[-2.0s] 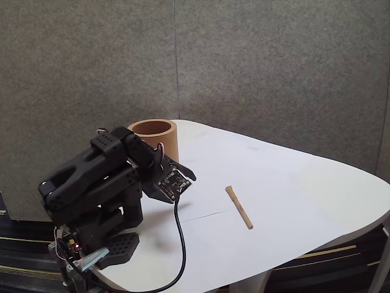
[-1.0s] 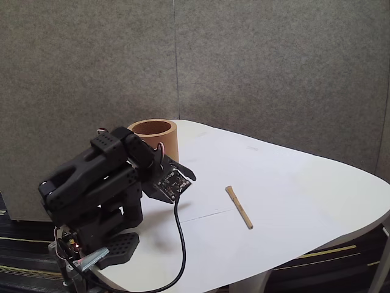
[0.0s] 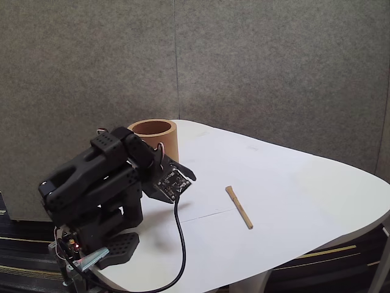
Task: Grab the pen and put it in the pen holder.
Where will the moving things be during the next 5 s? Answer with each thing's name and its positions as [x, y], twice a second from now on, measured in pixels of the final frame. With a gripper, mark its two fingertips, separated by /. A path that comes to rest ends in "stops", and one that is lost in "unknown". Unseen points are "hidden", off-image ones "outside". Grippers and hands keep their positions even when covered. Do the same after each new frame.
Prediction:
gripper: [170, 210]/[188, 215] [170, 210]/[188, 215] [170, 210]/[188, 215] [170, 210]/[188, 215] [170, 210]/[188, 215] [170, 210]/[188, 215] [170, 210]/[188, 215] [187, 169]/[205, 172] [207, 165]/[225, 170] [227, 201]/[243, 210] [217, 214]/[232, 225]

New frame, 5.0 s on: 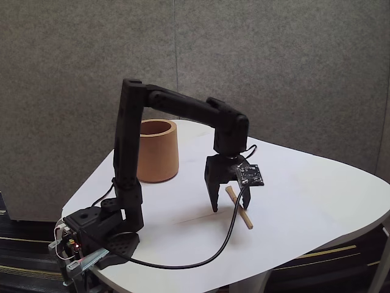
tan wooden pen: [239, 208] [239, 208] [239, 208] [239, 208] [239, 208] [239, 208] [233, 209] [229, 208] [244, 138] [210, 93] [178, 74]
gripper: [217, 214]/[232, 225] [219, 215]/[234, 226] [220, 214]/[236, 225] [220, 214]/[238, 224] [228, 211]/[247, 220] [226, 214]/[244, 222] [227, 212]/[227, 212] [227, 210]/[227, 210] [241, 143]/[242, 143] [206, 94]/[206, 94] [174, 79]/[174, 79]

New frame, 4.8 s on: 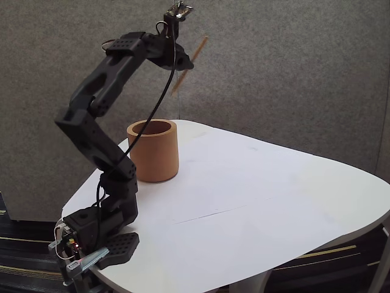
tan wooden pen: [190, 66] [161, 87] [148, 108] [143, 117] [152, 137] [155, 138] stops
gripper: [188, 74]/[188, 74] [162, 92]/[162, 92] [148, 112]/[148, 112] [145, 118]/[145, 118] [146, 118]/[150, 99] [147, 66]/[149, 47] [218, 71]/[227, 54] [197, 167]/[217, 168] [171, 197]/[190, 201] [168, 212]/[187, 218] [168, 214]/[186, 220]

